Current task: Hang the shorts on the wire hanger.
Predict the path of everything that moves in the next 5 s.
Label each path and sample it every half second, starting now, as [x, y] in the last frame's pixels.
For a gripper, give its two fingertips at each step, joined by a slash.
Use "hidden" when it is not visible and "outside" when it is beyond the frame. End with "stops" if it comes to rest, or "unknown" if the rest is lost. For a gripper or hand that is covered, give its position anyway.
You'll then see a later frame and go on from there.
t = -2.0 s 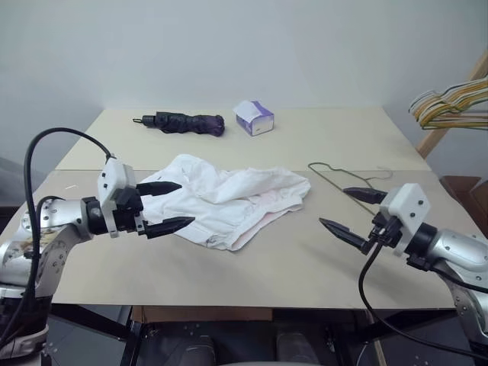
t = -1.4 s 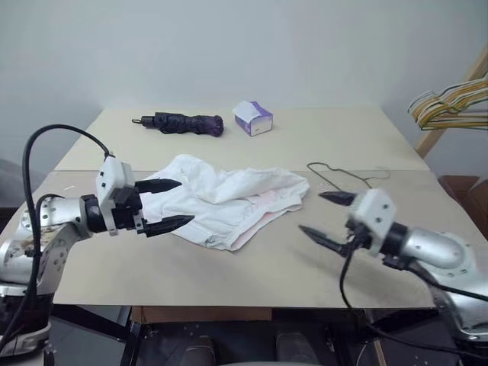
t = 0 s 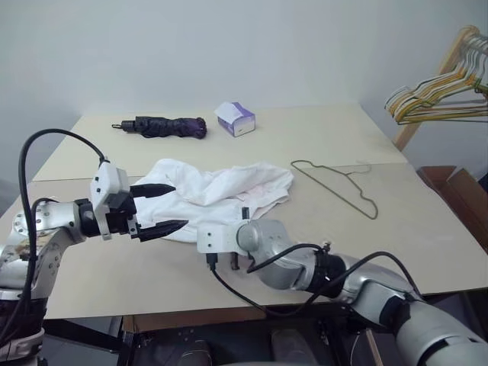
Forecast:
white shorts: [209, 201] [219, 213] [226, 217] [228, 217] [223, 217] [221, 237] stops
left gripper: [176, 188]/[189, 221] [162, 220]/[165, 255] [145, 249]/[139, 275] [149, 244]/[146, 253] [149, 246]/[148, 249] [145, 265]/[143, 268] [141, 271]/[129, 294] [150, 278]/[131, 310] [147, 279]/[133, 302] [140, 285]/[134, 294] [141, 279]/[137, 285]
right gripper: [227, 239]/[227, 243] [269, 240]/[269, 244] [278, 241]/[278, 246] [278, 241]/[278, 245] [277, 239]/[277, 244] [284, 254]/[284, 259] [278, 254]/[278, 259] [279, 255]/[280, 261] [278, 255]/[279, 261] [280, 255]/[280, 261] [285, 255]/[286, 262]

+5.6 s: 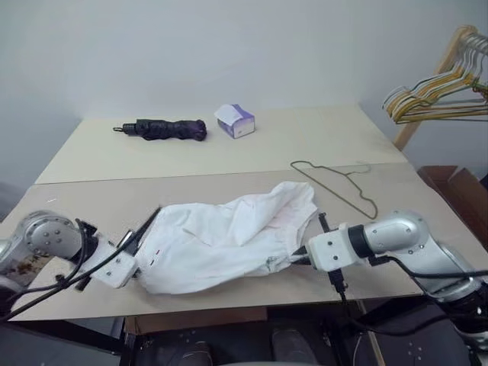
white shorts: [227, 238] [231, 208] [230, 182] [221, 181] [207, 217] [206, 233] [207, 241] [205, 242] stops
green wire hanger: [342, 184] [337, 183] [330, 181] [326, 181] [327, 181] [331, 181] [330, 181] [327, 181] [328, 180] [328, 169] [290, 140]
left gripper: [142, 271]/[140, 275] [156, 225]/[155, 229] [151, 203]/[150, 207] [144, 228]/[143, 233] [143, 300]/[141, 306] [134, 312]/[123, 332] [160, 248]/[143, 291] [195, 194]/[197, 232] [198, 198]/[202, 235] [199, 193]/[204, 229] [191, 150]/[204, 178]
right gripper: [291, 256]/[292, 262] [287, 211]/[286, 217] [287, 188]/[286, 193] [284, 190]/[283, 196] [284, 219]/[287, 226] [292, 234]/[295, 248] [323, 212]/[317, 240] [351, 188]/[334, 210] [346, 193]/[335, 207] [343, 195]/[341, 199] [334, 165]/[332, 169]

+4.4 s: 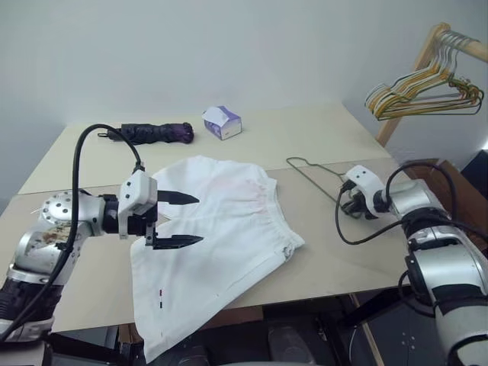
white shorts: [206, 242] [204, 242] [199, 243] [194, 244] [191, 244] [192, 244] [197, 243] [200, 242] [200, 242] [201, 241] [207, 240]
green wire hanger: [332, 179] [308, 128] [276, 147] [259, 156] [258, 156] [243, 175] [249, 186] [253, 193] [262, 194] [296, 201] [309, 204]
left gripper: [200, 201]/[204, 238] [194, 162]/[206, 191] [203, 167]/[213, 190] [219, 189]/[223, 205] [221, 197]/[223, 201] [196, 198]/[197, 202] [200, 203]/[201, 206] [203, 205]/[204, 209] [203, 202]/[204, 211] [197, 183]/[198, 214] [196, 186]/[201, 218]
right gripper: [343, 204]/[341, 207] [345, 159]/[342, 163] [324, 164]/[322, 168] [311, 162]/[310, 166] [310, 163]/[308, 167] [303, 169]/[294, 206] [296, 188]/[293, 220] [290, 205]/[290, 223] [298, 218]/[296, 222] [325, 239]/[324, 244] [331, 245]/[329, 249]

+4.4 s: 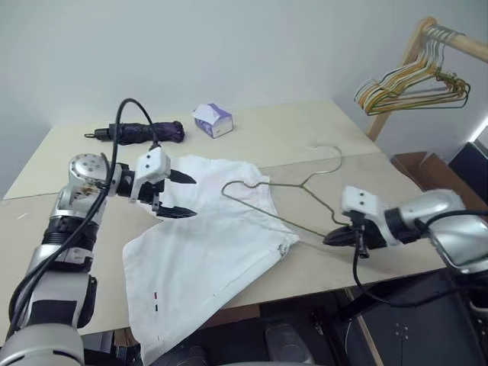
white shorts: [200, 242] [206, 241] [212, 240] [214, 239] [219, 234] [224, 232] [213, 245] [207, 249] stops
green wire hanger: [294, 200] [306, 204] [319, 207] [326, 213] [320, 190] [305, 176] [266, 182] [250, 181] [246, 180] [241, 170] [237, 160]
left gripper: [197, 182]/[197, 213] [196, 185]/[200, 218] [196, 189]/[203, 222] [197, 192]/[206, 226] [196, 194]/[205, 227] [196, 187]/[203, 221] [202, 168]/[198, 205] [208, 189]/[207, 207] [204, 198]/[206, 202] [201, 195]/[202, 199] [197, 193]/[198, 197]
right gripper: [324, 238]/[323, 242] [330, 244]/[328, 248] [335, 250]/[333, 254] [337, 256]/[335, 259] [330, 233]/[329, 236] [326, 215]/[325, 218] [303, 212]/[301, 216] [294, 213]/[293, 217] [294, 210]/[293, 215] [277, 216]/[277, 220] [260, 221]/[261, 225]

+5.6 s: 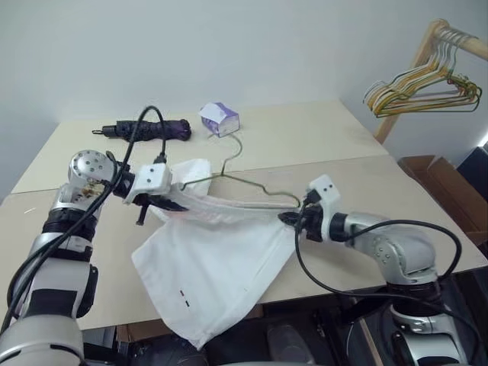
white shorts: [211, 252] [219, 249] [220, 248] [222, 248] [223, 248] [223, 248] [227, 246] [231, 243] [233, 241] [238, 238] [244, 238]
green wire hanger: [226, 185] [223, 180] [224, 181] [224, 182] [225, 185] [230, 200] [231, 195] [232, 191] [233, 186] [242, 178] [258, 168]
left gripper: [187, 207]/[188, 210] [188, 204]/[189, 207] [188, 205]/[189, 209] [188, 206]/[190, 210] [188, 207]/[190, 211] [188, 207]/[188, 211] [189, 204]/[190, 208] [191, 200]/[192, 204] [192, 197]/[194, 201] [195, 187]/[198, 197] [200, 167]/[208, 194]
right gripper: [278, 214]/[279, 218] [286, 212]/[287, 216] [288, 212]/[288, 216] [290, 212]/[290, 216] [291, 212]/[292, 216] [291, 213]/[291, 217] [287, 203]/[283, 216] [284, 193]/[275, 214] [276, 193]/[268, 209] [274, 204]/[272, 208] [284, 211]/[283, 215]

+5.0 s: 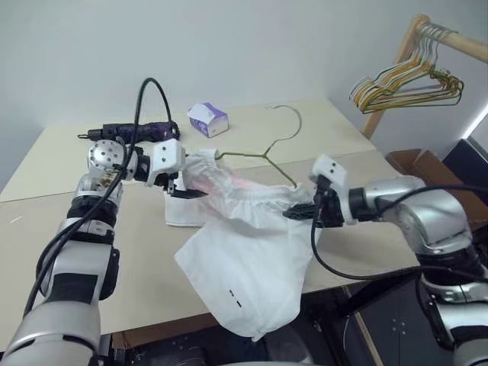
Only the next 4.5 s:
white shorts: [244, 238] [258, 236] [305, 223] [386, 211] [426, 218] [433, 226] [433, 229] [433, 231] [435, 235] [438, 238]
green wire hanger: [258, 168] [307, 172] [377, 175] [453, 161] hidden hidden hidden hidden hidden hidden
left gripper: [200, 167]/[208, 194] [191, 117]/[207, 149] [232, 114]/[251, 147] [237, 77]/[259, 105] [239, 76]/[259, 102] [241, 80]/[260, 108] [242, 82]/[260, 112] [237, 88]/[256, 119] [216, 126]/[235, 157] [197, 169]/[214, 200]
right gripper: [284, 211]/[283, 215] [310, 220]/[310, 224] [362, 217]/[361, 221] [440, 185]/[439, 197] [471, 165]/[472, 185] outside [477, 193]/[480, 207] outside [422, 128]/[406, 144] [351, 117]/[319, 145]

